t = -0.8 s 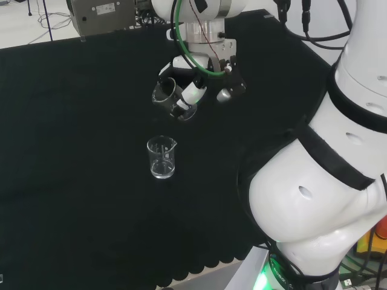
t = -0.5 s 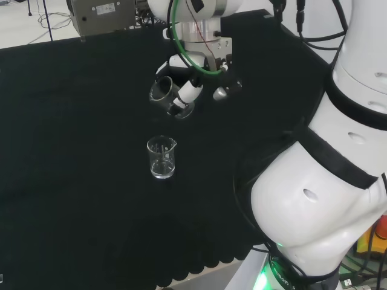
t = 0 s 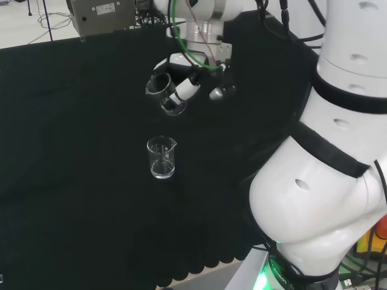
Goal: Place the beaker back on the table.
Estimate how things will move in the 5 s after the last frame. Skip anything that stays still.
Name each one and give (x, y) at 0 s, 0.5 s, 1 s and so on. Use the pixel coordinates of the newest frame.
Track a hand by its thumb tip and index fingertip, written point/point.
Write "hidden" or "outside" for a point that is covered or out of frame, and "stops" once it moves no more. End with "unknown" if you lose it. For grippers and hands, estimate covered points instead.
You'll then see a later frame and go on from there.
clear glass beaker: (166, 94) (169, 92) (172, 91) (171, 92) (169, 95) (166, 98) (164, 100) (164, 102) (166, 103) stops
white and black robot hand: (166, 106)/(154, 75) (168, 103)/(160, 73) (170, 100)/(166, 71) (169, 100)/(167, 74) (166, 102)/(165, 77) (163, 105)/(163, 80) (161, 107)/(161, 83) (161, 111)/(162, 85) (164, 112)/(162, 86) (166, 112)/(162, 86) (167, 108)/(163, 82)

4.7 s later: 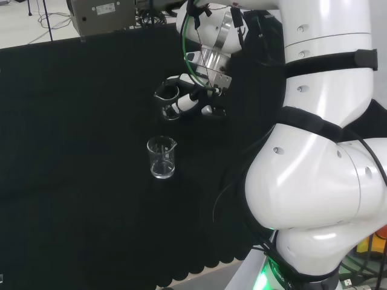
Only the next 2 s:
white and black robot hand: (167, 112)/(161, 86) (168, 106)/(164, 79) (169, 100)/(167, 73) (171, 92)/(171, 64) (182, 78)/(182, 48)

